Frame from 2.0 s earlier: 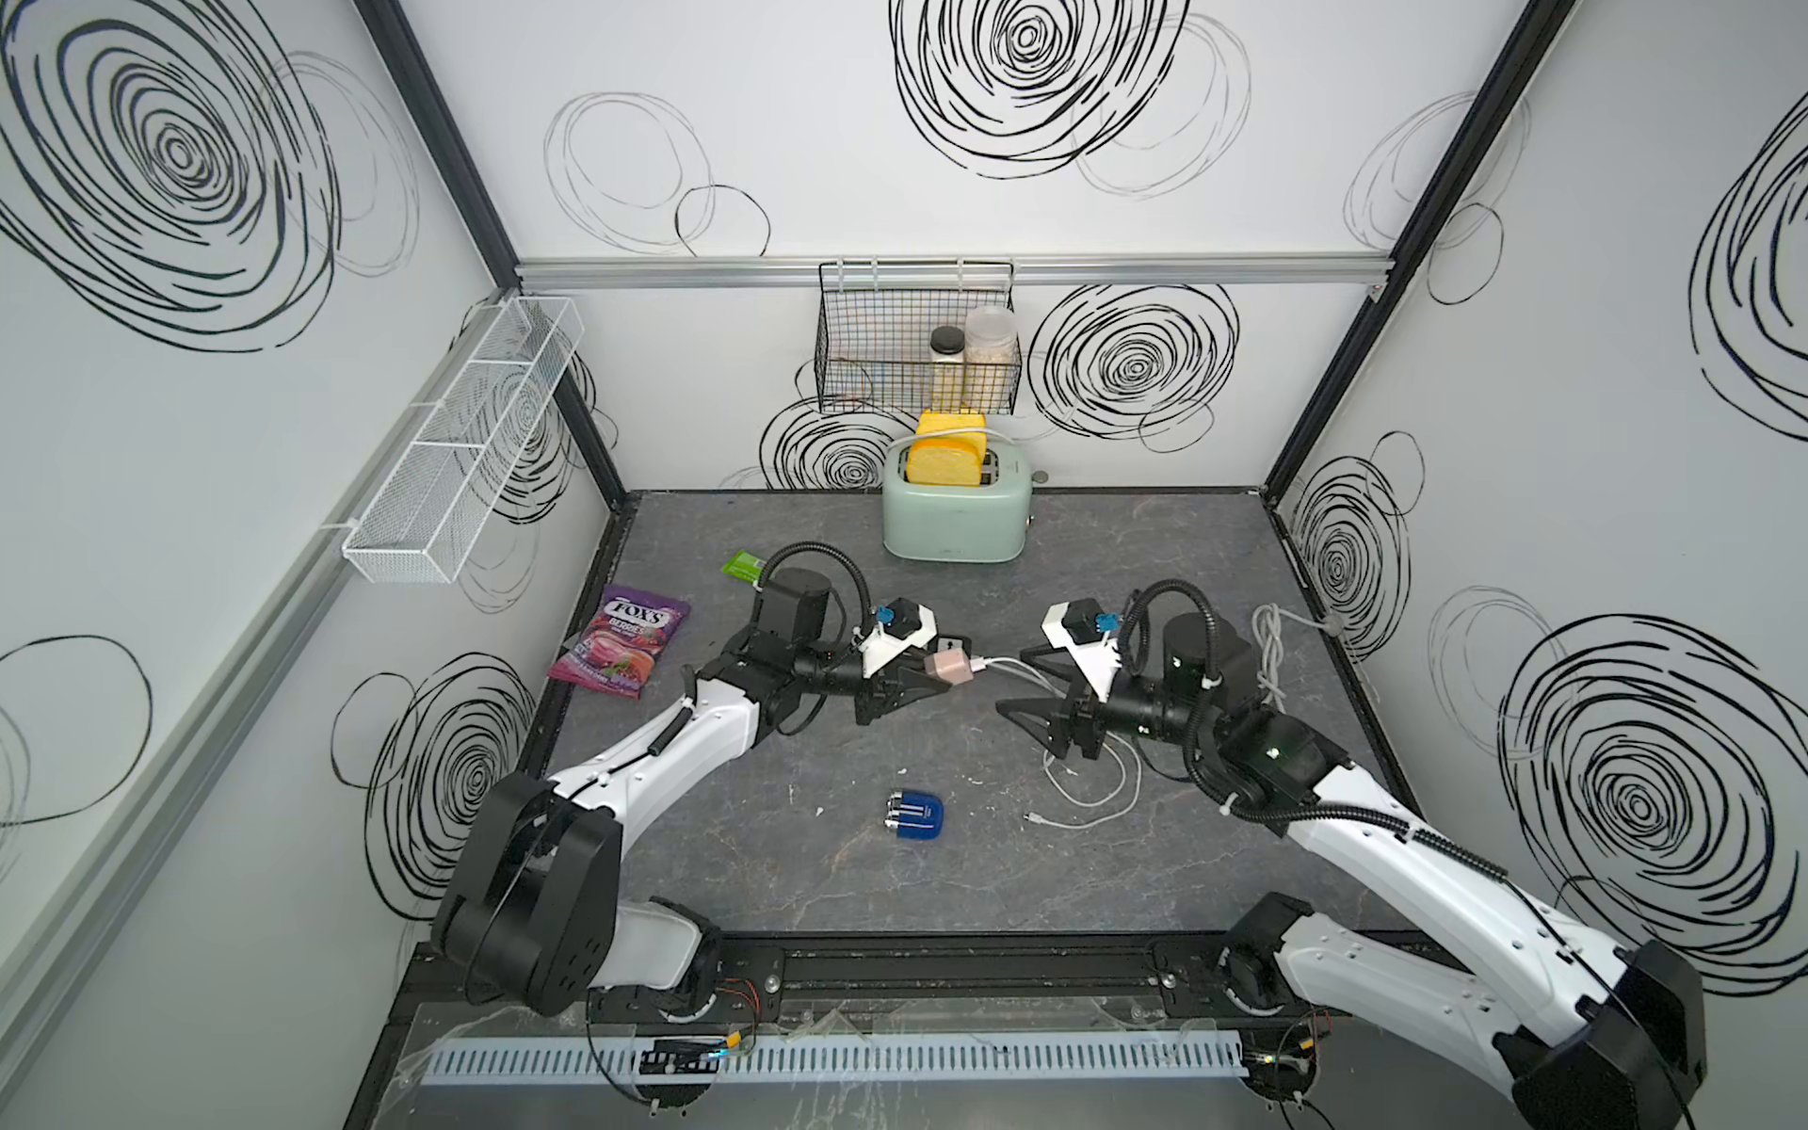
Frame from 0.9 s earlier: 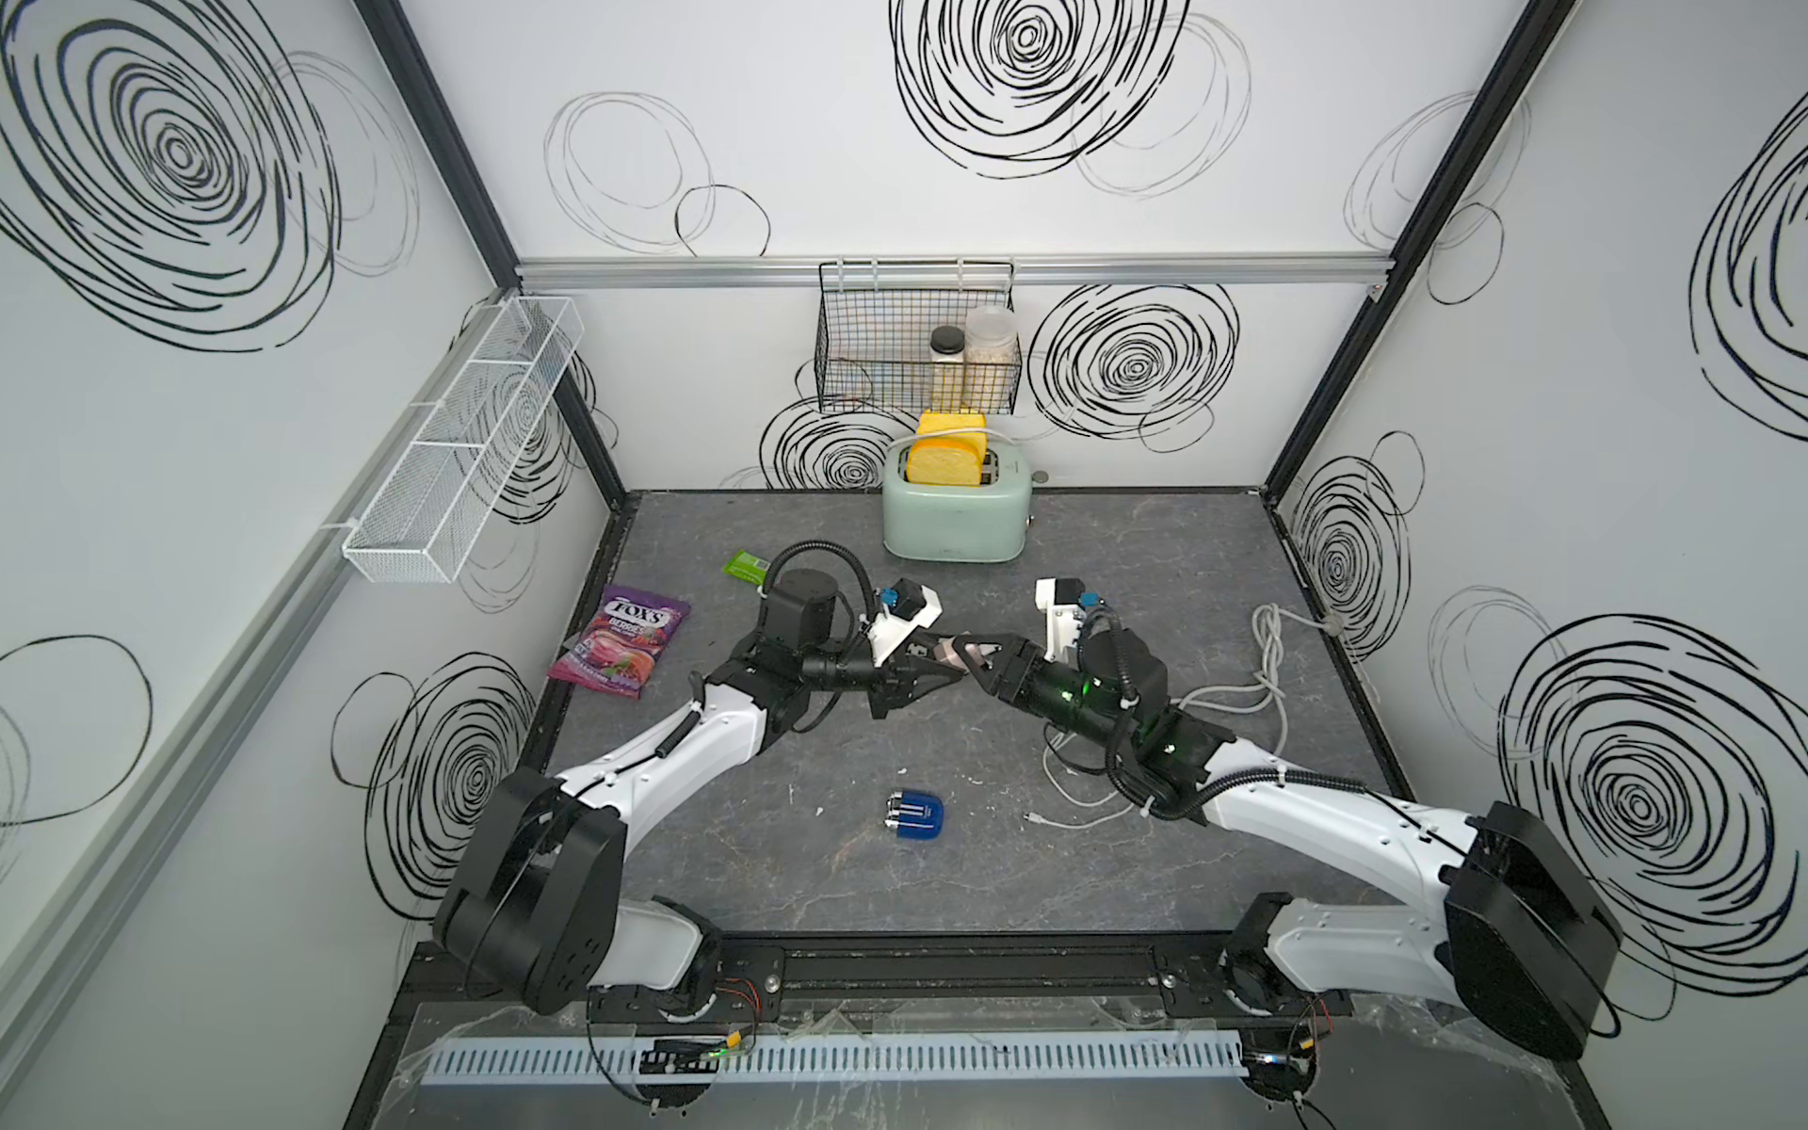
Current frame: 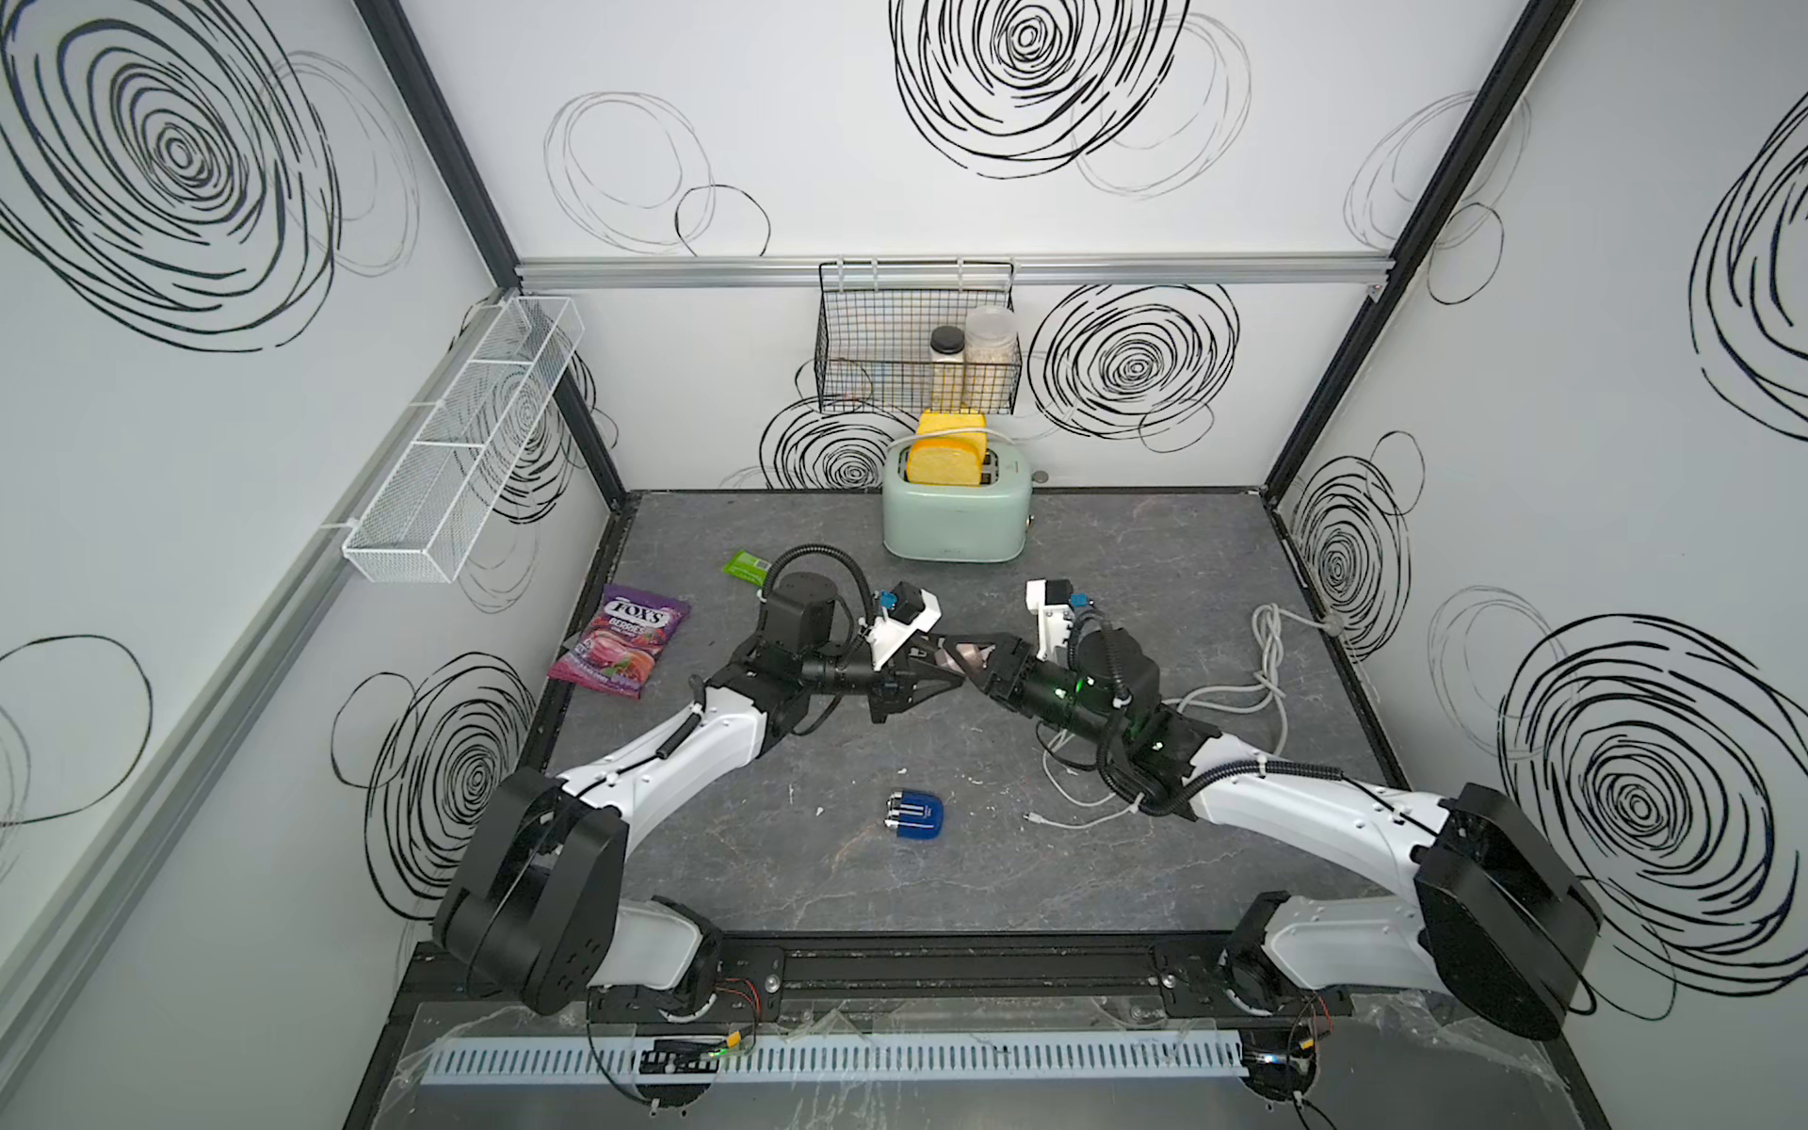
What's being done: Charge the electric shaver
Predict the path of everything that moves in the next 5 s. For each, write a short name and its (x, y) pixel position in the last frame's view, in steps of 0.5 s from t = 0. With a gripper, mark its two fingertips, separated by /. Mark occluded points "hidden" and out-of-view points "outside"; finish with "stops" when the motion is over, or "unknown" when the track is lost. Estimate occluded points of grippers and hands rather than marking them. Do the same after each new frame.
robot's left gripper: (956, 661)/(961, 679) (919, 635)/(945, 693) (835, 622)/(884, 666) (827, 649)/(877, 691) stops

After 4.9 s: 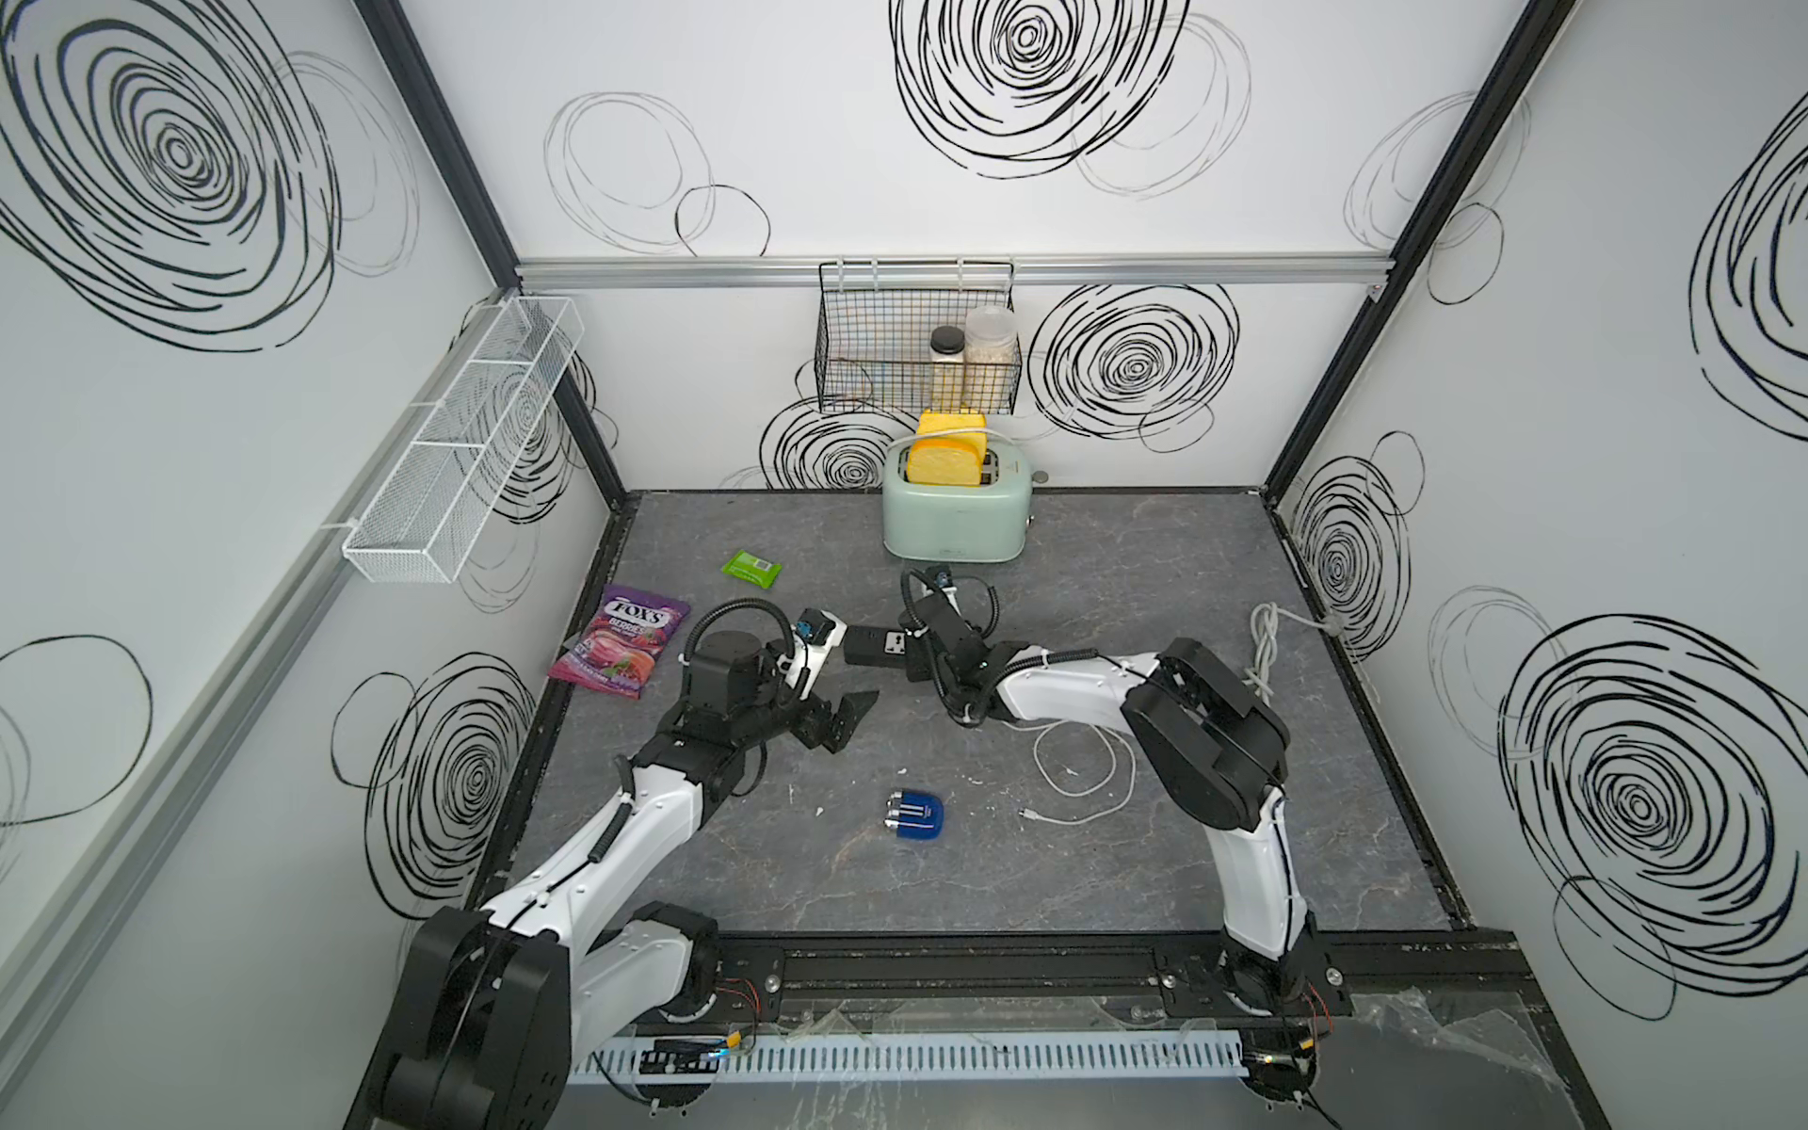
robot's left gripper: (824, 655)/(875, 695) (824, 653)/(874, 692) (823, 652)/(874, 691) (823, 650)/(874, 689) (823, 646)/(874, 686) (822, 634)/(874, 675) (854, 658)/(897, 710) (910, 722)/(933, 794) (913, 725)/(935, 796) (908, 720)/(933, 788) (927, 717)/(949, 764)
robot's right gripper: (917, 640)/(945, 637) (915, 643)/(943, 640) (915, 650)/(948, 648) (902, 675)/(966, 671) (880, 714)/(943, 701) (867, 743)/(903, 700) (1015, 807)/(1040, 739) (1068, 835)/(1074, 787) (1058, 828)/(1062, 795) (1057, 818)/(1057, 815) (1041, 741)/(1041, 739)

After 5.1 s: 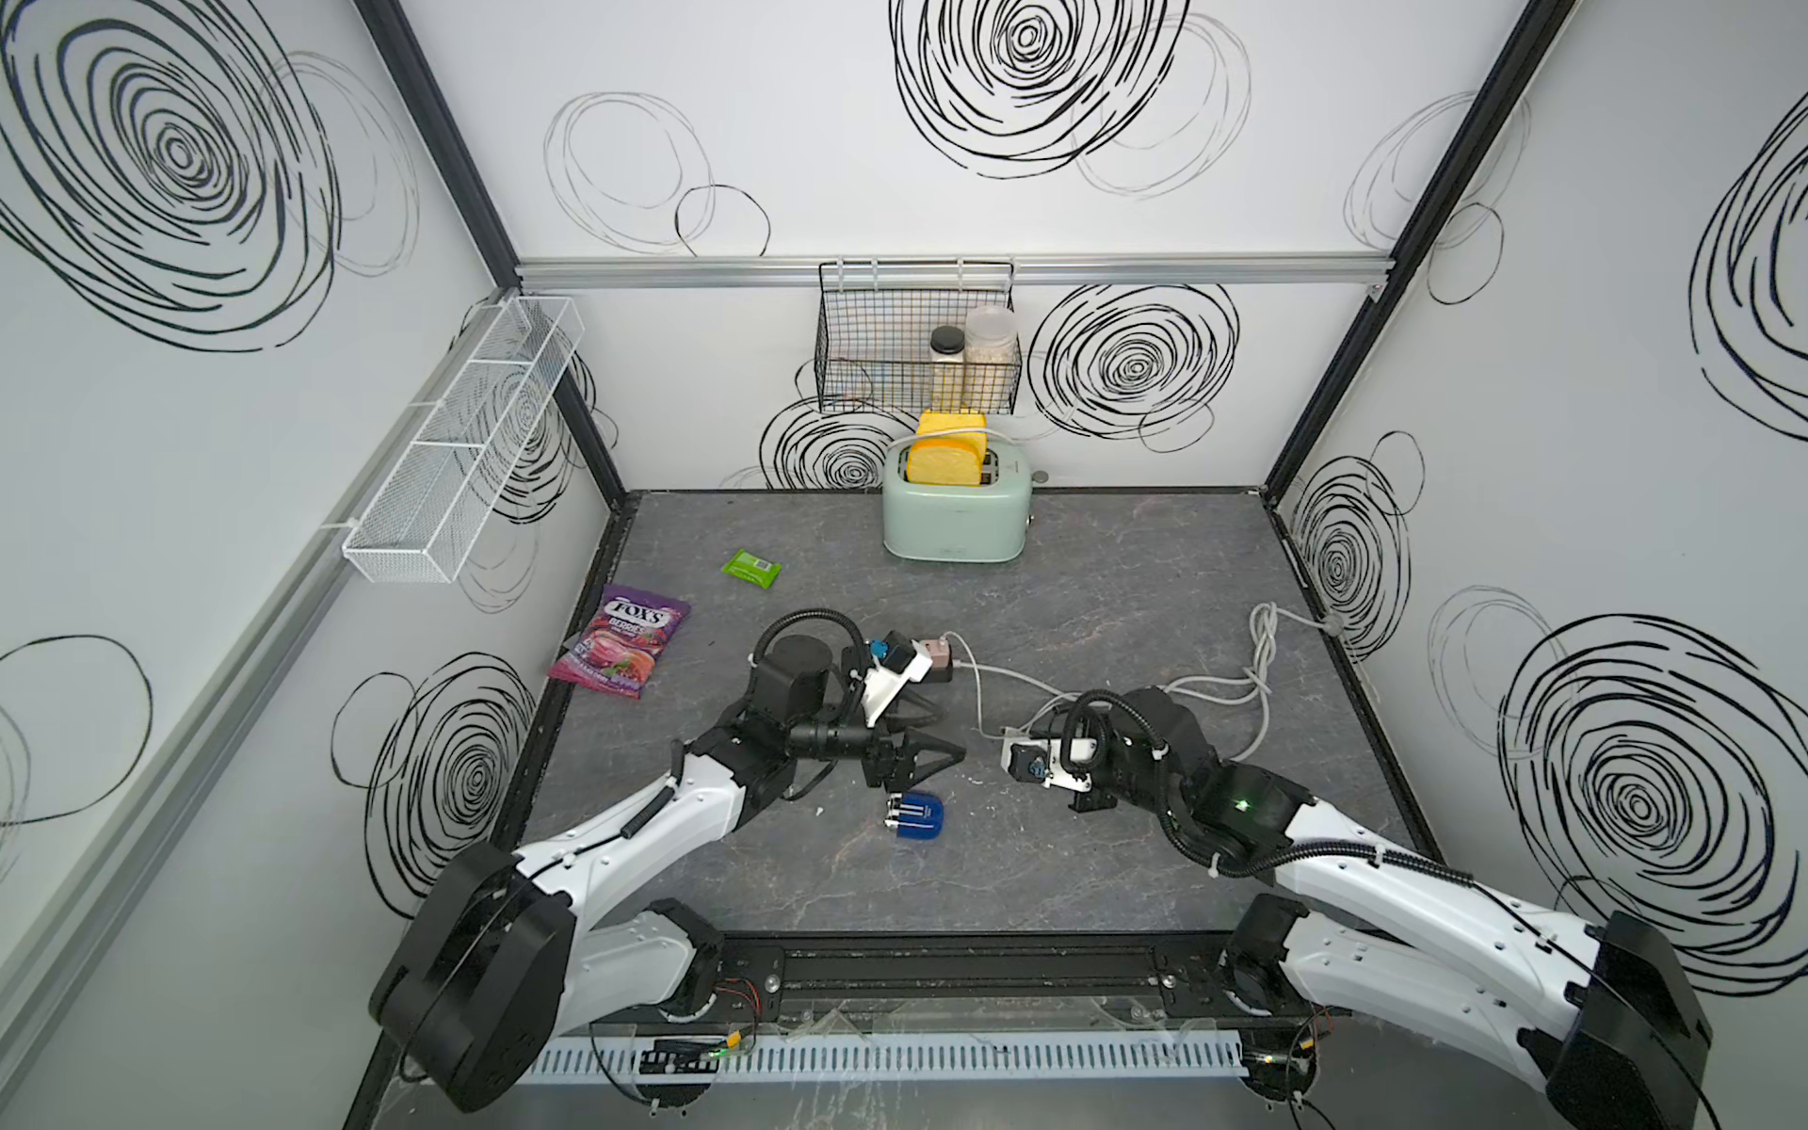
robot's left gripper: (947, 717)/(964, 755) (988, 729)/(998, 751) (996, 718)/(1008, 745) (970, 685)/(988, 720) (978, 713)/(989, 736) (982, 721)/(989, 737) (981, 722)/(984, 728) (985, 721)/(986, 723) (983, 721)/(984, 724) (972, 695)/(977, 706) (979, 714)/(983, 722)
robot's right gripper: (1033, 738)/(1033, 736) (1010, 728)/(1010, 726) (1005, 727)/(1005, 725) (1005, 727)/(1006, 725) (1000, 722)/(1000, 720) (998, 720)/(998, 718) (1001, 724)/(1001, 722) (998, 736)/(1005, 710) (994, 719)/(994, 717) stops

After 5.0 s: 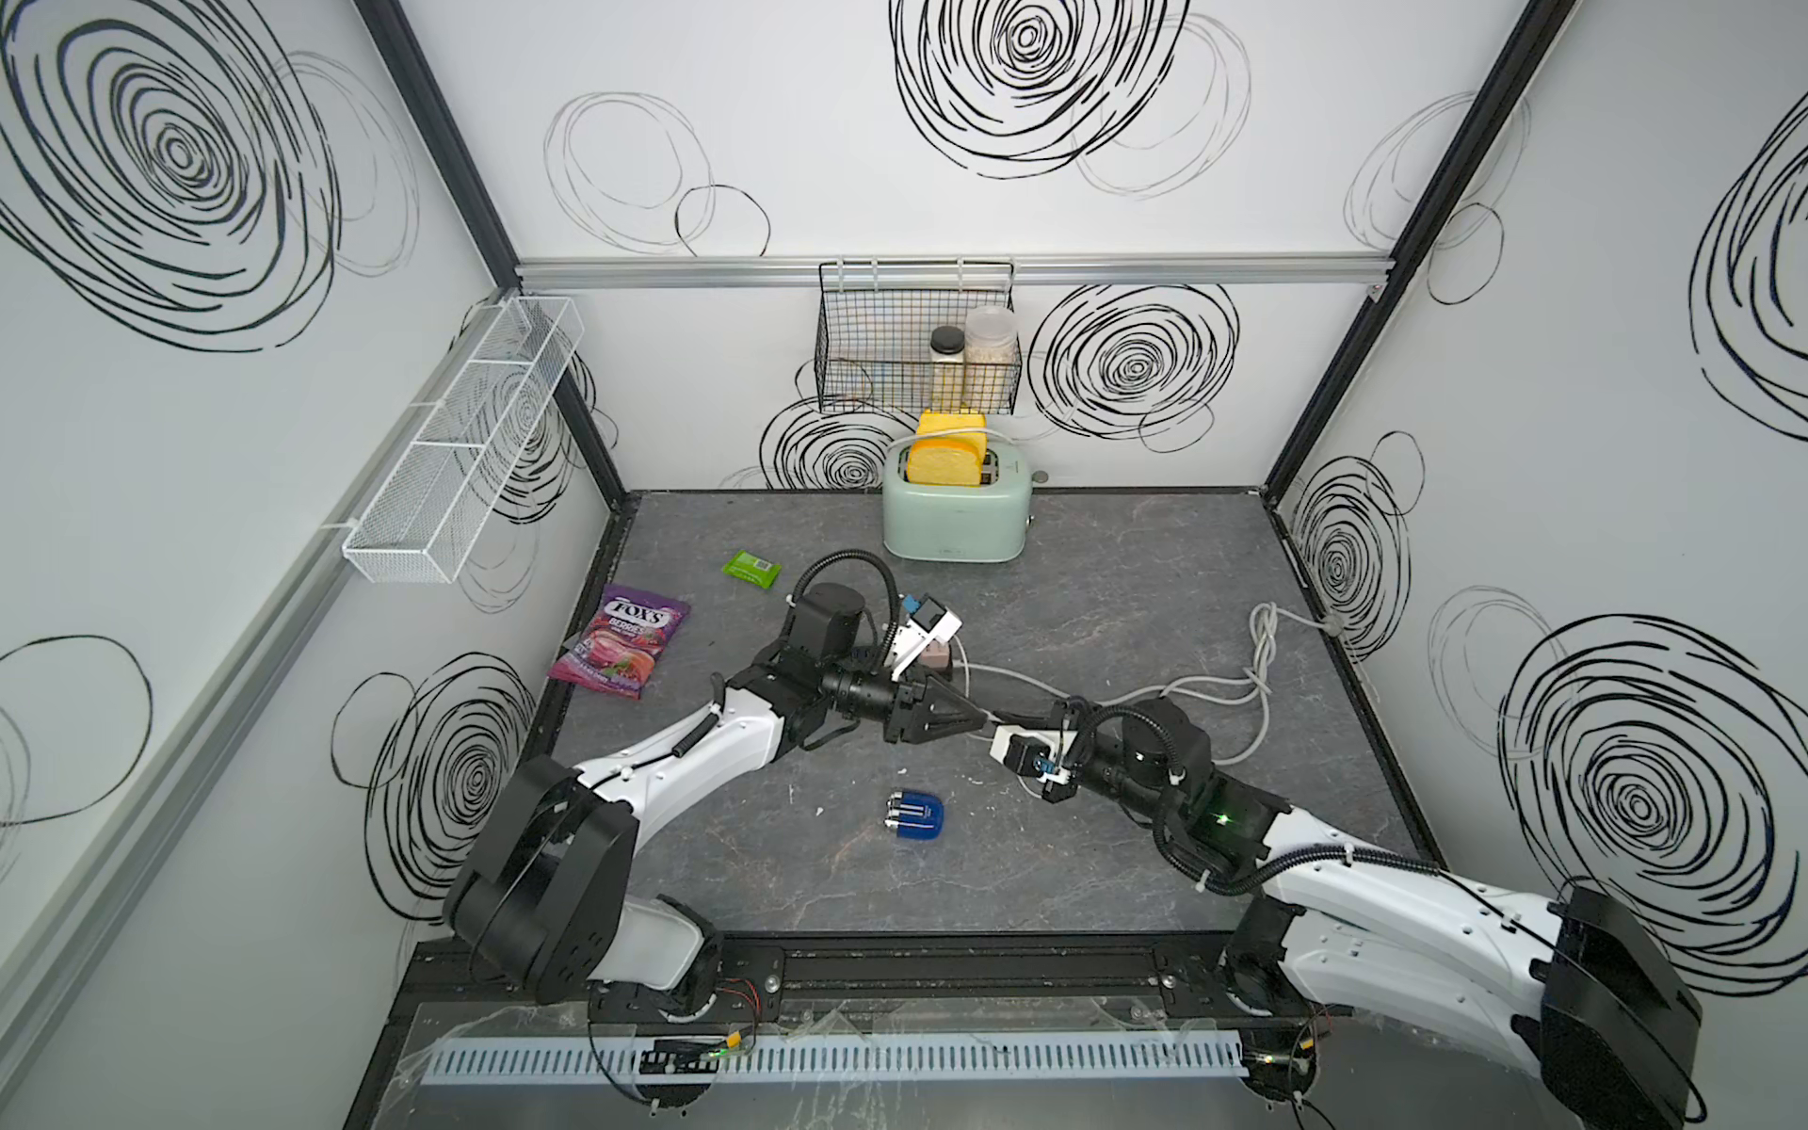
robot's left gripper: (979, 714)/(983, 722) (979, 718)/(980, 719) (974, 699)/(975, 700) (977, 699)/(977, 700) (978, 702)/(978, 703) (979, 704)/(979, 705) (978, 706)/(978, 707) (959, 696)/(964, 705) (921, 694)/(939, 774) (917, 773)/(913, 851) (915, 774)/(913, 849)
robot's right gripper: (994, 718)/(995, 716) (994, 719)/(997, 713) (998, 713)/(1007, 692) (990, 707)/(997, 692) (989, 706)/(993, 696) (986, 706)/(990, 696) (988, 700)/(989, 695) (994, 698)/(995, 695) (1077, 649)/(1079, 646) stops

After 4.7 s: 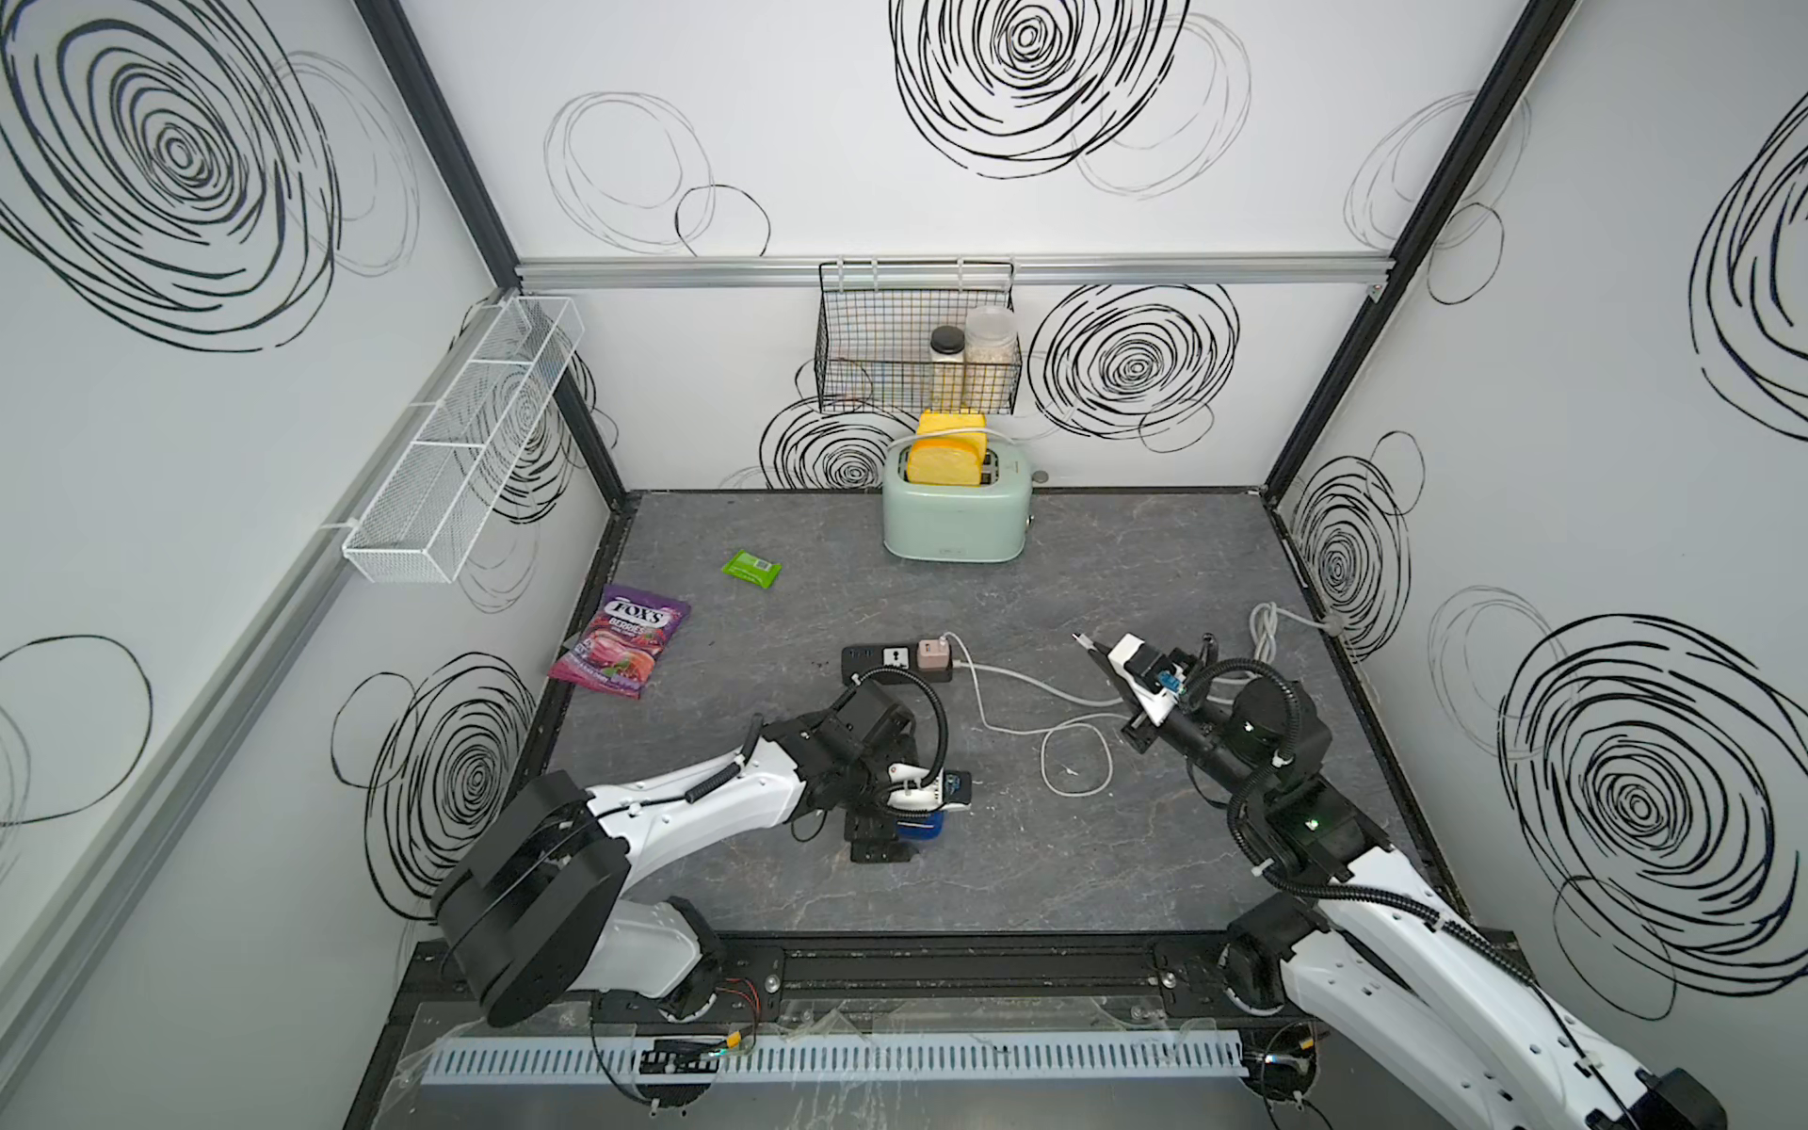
blue electric shaver: (915, 814) (915, 814) hidden hidden (955, 794) (952, 792) (950, 791) (952, 791) (954, 791) (958, 761) (963, 712)
robot's left gripper: (916, 774)/(912, 851) (919, 775)/(918, 839) (940, 769)/(948, 811) (961, 756)/(985, 812) (949, 755)/(985, 813) (923, 773)/(964, 832) (922, 761)/(963, 819) (936, 768)/(971, 824) (946, 772)/(970, 807) (943, 763)/(967, 798) (965, 690)/(973, 737)
robot's right gripper: (1091, 651)/(1093, 648) (1091, 653)/(1093, 650) (1098, 651)/(1100, 648) (1104, 649)/(1106, 647) (1112, 653)/(1115, 650) (1113, 660)/(1115, 657) (1110, 662)/(1112, 660) (1110, 662)/(1112, 660) (1108, 666)/(1110, 663) (1097, 672)/(1099, 670) (1075, 685)/(1076, 681)

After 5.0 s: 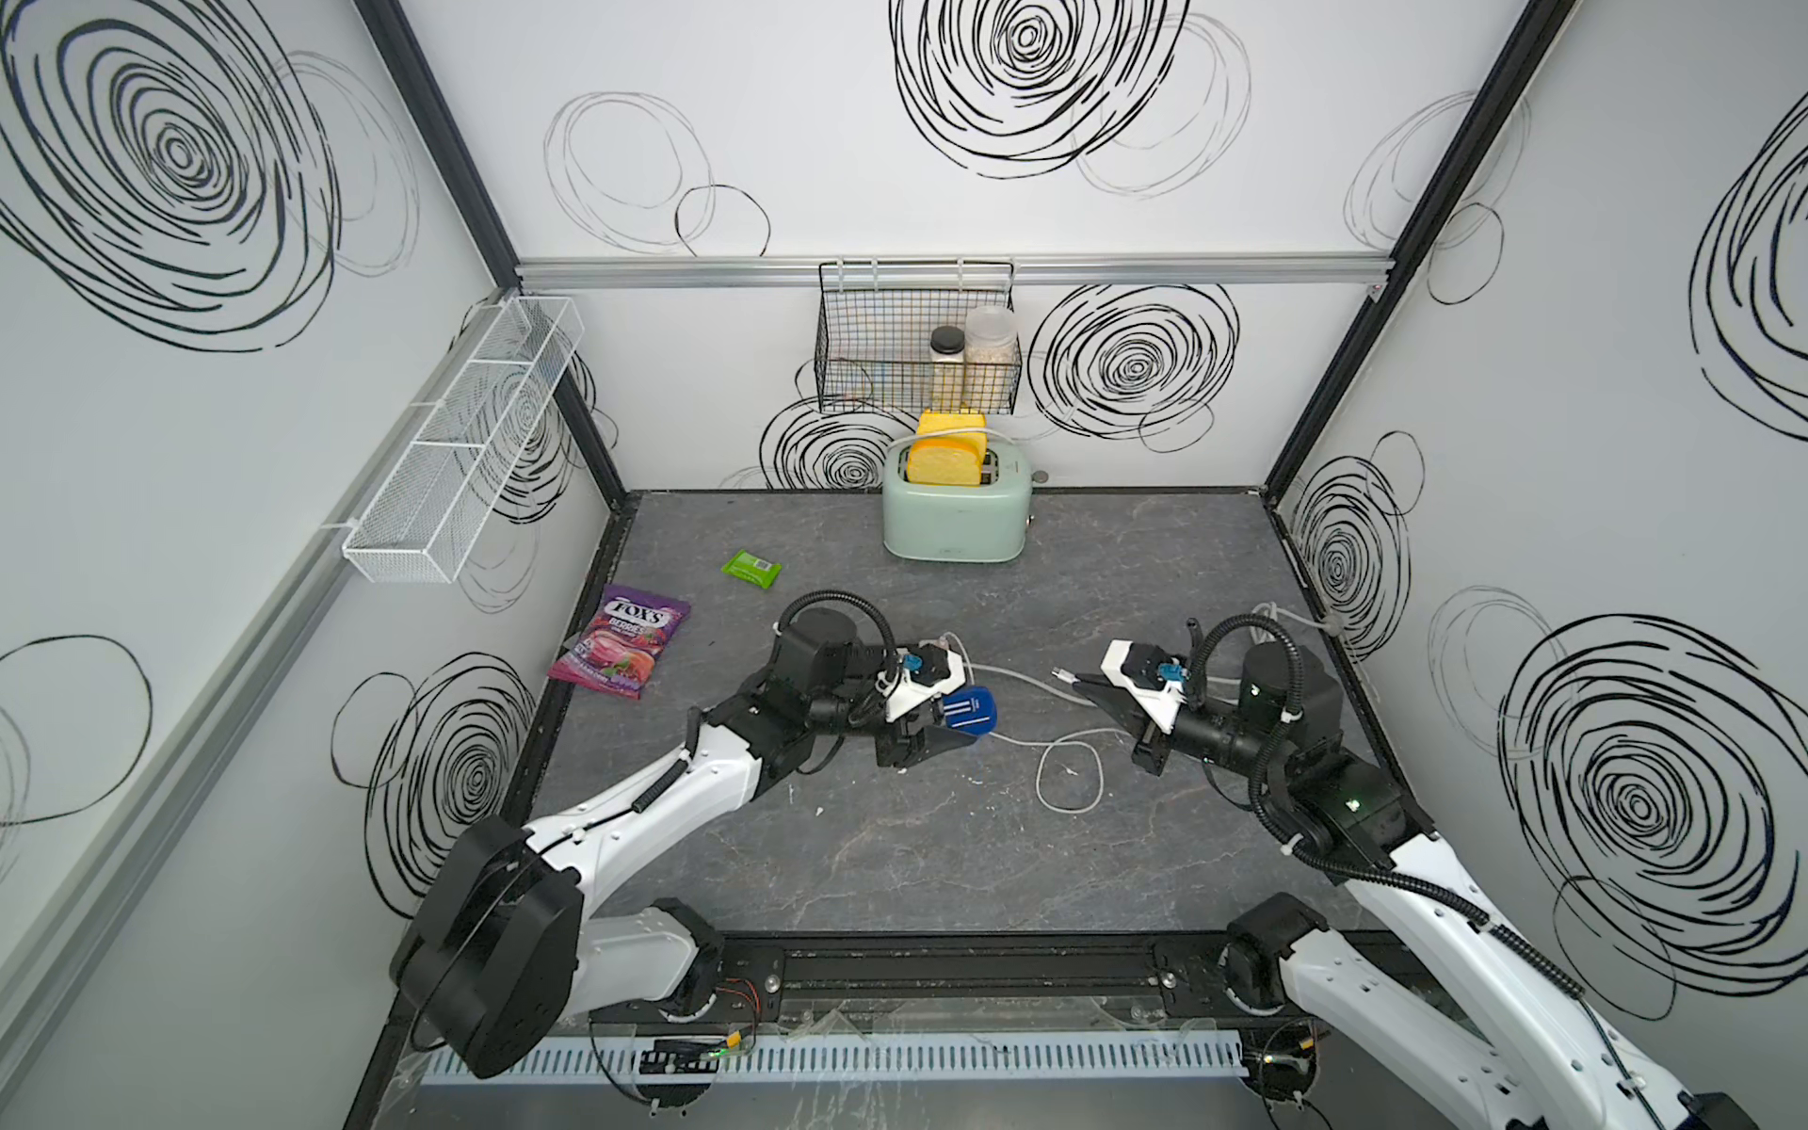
robot's left gripper: (965, 690)/(973, 737) (985, 709)/(982, 758) (989, 709)/(984, 759) (993, 712)/(987, 762) (989, 717)/(985, 766) (986, 714)/(984, 762) (987, 716)/(983, 764) (989, 723)/(983, 771) stops
robot's right gripper: (1075, 685)/(1076, 681) (1051, 724)/(1052, 721) (1044, 735)/(1045, 732) (1040, 736)/(1040, 733) (1035, 741)/(1035, 738) (1031, 745)/(1032, 742) (1029, 744)/(1030, 741) (1026, 752)/(1027, 749) (1023, 753)/(1024, 749) stops

